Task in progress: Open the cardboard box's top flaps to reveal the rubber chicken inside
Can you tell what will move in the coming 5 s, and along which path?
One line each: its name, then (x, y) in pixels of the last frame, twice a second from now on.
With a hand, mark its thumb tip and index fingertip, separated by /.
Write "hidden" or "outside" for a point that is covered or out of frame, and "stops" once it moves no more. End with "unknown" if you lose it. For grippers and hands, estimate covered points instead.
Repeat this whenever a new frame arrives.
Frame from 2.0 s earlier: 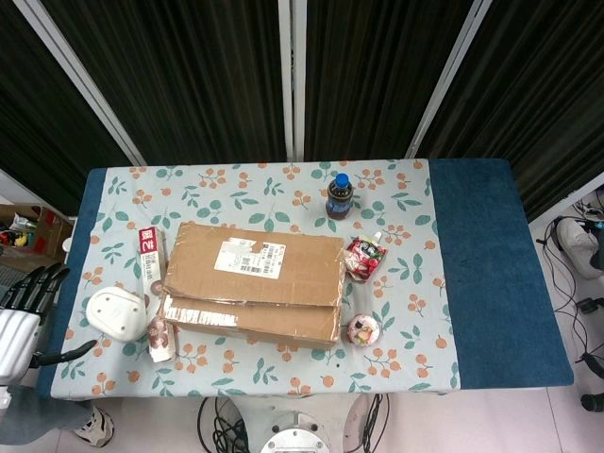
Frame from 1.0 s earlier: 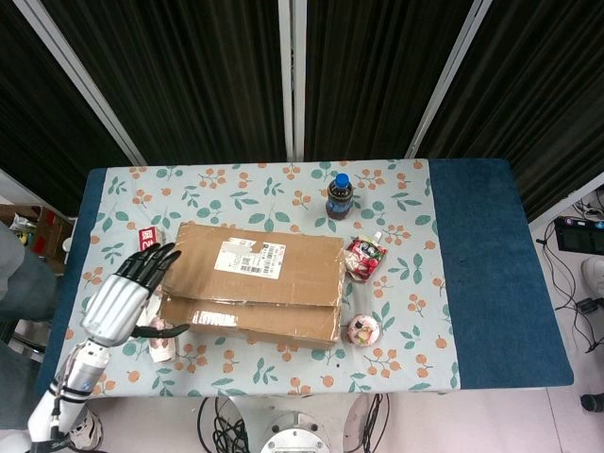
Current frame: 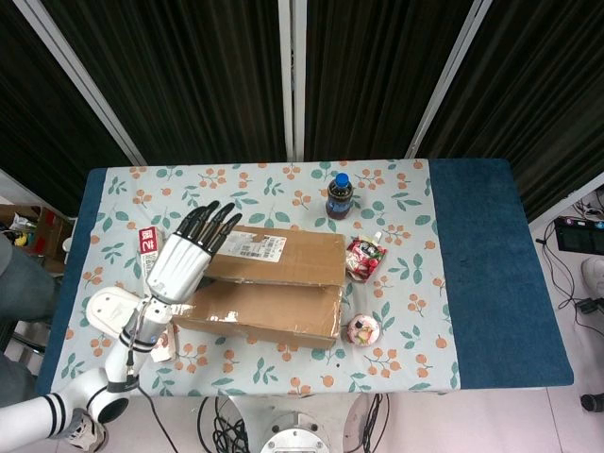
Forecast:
left robot hand: (225, 280)/(241, 215) (236, 197)/(240, 134) (264, 202)/(250, 153) (257, 236)/(260, 223) (257, 244)/(261, 240) (239, 267)/(245, 248) (194, 304)/(206, 264) (151, 320)/(157, 268) (111, 326)/(92, 264) (83, 331)/(55, 275) (75, 331)/(45, 275)
right robot hand: outside outside outside outside outside outside outside outside (451, 279)/(430, 238) (328, 278)/(300, 254) (267, 295)/(241, 281)

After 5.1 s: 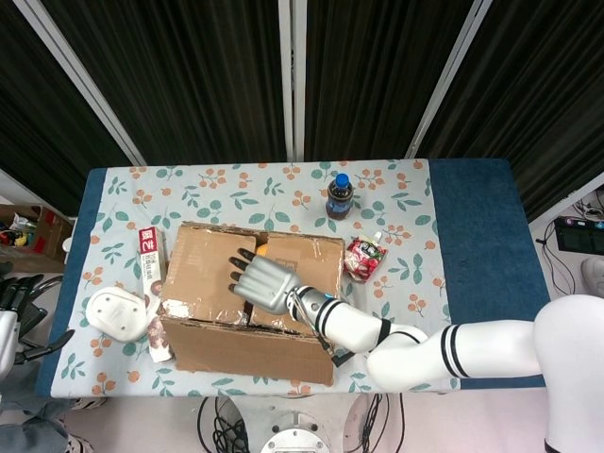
left robot hand: (74, 331)/(43, 276) (74, 334)/(45, 278) (84, 332)/(57, 277) (96, 333)/(69, 276) (102, 332)/(76, 274) (100, 330)/(73, 273) (94, 327)/(65, 269) (80, 327)/(49, 271) (64, 327)/(29, 270) (51, 327)/(14, 272) (48, 327)/(11, 271)
right robot hand: (255, 298)/(229, 287) (260, 297)/(243, 285) (291, 297)/(270, 281) (356, 300)/(334, 282) (441, 310)/(396, 279) (407, 297)/(360, 262) (316, 293)/(278, 266) (254, 296)/(219, 263) (239, 292)/(202, 257) (217, 289)/(176, 255) (177, 274)/(133, 234)

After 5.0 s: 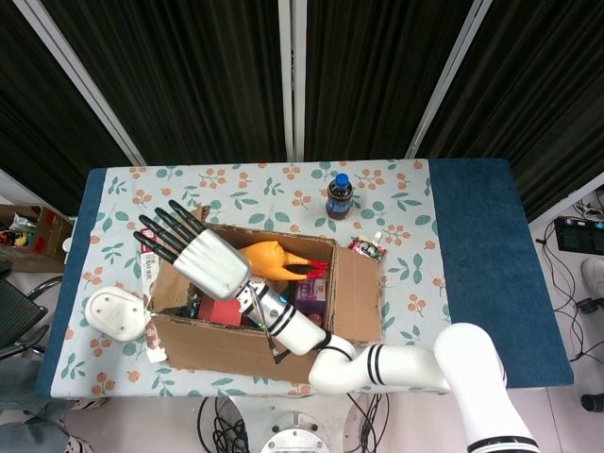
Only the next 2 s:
left robot hand: (48, 327)/(11, 271) (43, 328)/(6, 272) (42, 328)/(5, 272) (51, 323)/(13, 267) (69, 324)/(34, 267)
right robot hand: (177, 274)/(133, 234) (134, 270)/(85, 231) (132, 260)/(88, 219) (213, 225)/(164, 178) (425, 240)/(407, 182)

